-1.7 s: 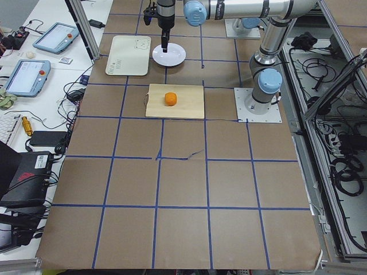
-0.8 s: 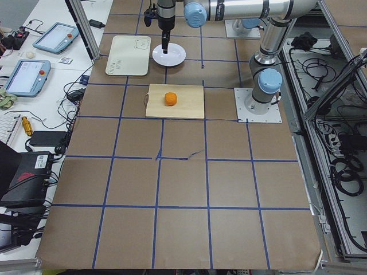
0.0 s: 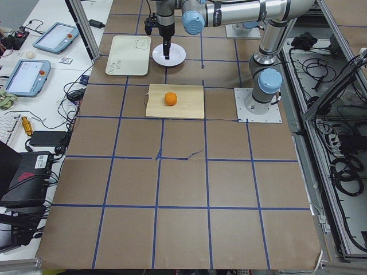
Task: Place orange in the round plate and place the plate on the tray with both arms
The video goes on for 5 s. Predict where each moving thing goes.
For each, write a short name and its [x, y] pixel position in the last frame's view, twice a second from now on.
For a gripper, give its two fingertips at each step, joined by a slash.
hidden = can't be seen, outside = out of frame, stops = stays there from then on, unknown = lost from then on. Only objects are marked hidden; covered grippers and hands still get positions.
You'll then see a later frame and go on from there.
orange: [171, 99] [171, 99] [171, 99] [171, 99] [171, 99] [171, 99] [171, 99] [171, 99] [171, 99] [171, 98] [165, 87]
robot's left gripper: [168, 59]/[169, 47] [168, 61]/[169, 49] [168, 61]/[169, 49] [168, 62]/[169, 50] [172, 75]/[172, 63] [173, 87]/[174, 75] [173, 89]/[174, 77] [170, 97]/[171, 85] [168, 104]/[169, 92] [170, 105]/[171, 96] [166, 97]/[166, 87]

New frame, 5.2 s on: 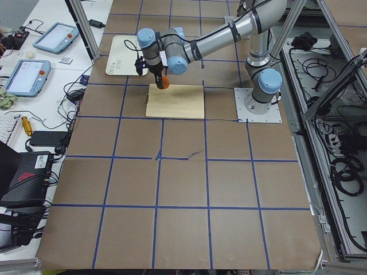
orange: [163, 82] [158, 69] [153, 56] [161, 49] [164, 49] [166, 53] stops
robot's left gripper: [162, 88]/[161, 78] [158, 71]/[155, 61] [155, 61]/[152, 52] [161, 53]/[158, 44] [169, 53]/[166, 44] [164, 50]/[161, 38] [155, 51]/[155, 41] [157, 54]/[156, 43] [162, 53]/[161, 42] [162, 51]/[161, 40] [163, 49]/[162, 38]
robot's right gripper: outside outside outside outside outside outside [170, 4]/outside [173, 27]/[175, 24] [170, 40]/[173, 39] [172, 44]/[175, 43] [174, 48]/[177, 46]

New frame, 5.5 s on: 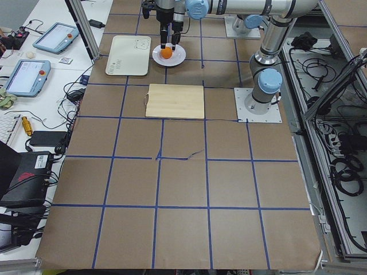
orange: [166, 53] [166, 52] [165, 51] [158, 47] [142, 39] [133, 47] [128, 54] [130, 53] stops
white round plate: [169, 54] [167, 51] [165, 49] [156, 45] [139, 41] [132, 46] [129, 51] stops
robot's right gripper: [175, 49]/[177, 48] [176, 51]/[177, 50] [172, 47]/[173, 46] [163, 39]/[163, 39] [144, 37]/[144, 37] [138, 42]/[139, 42] [134, 39]/[140, 40] [134, 17]/[142, 15] outside outside outside

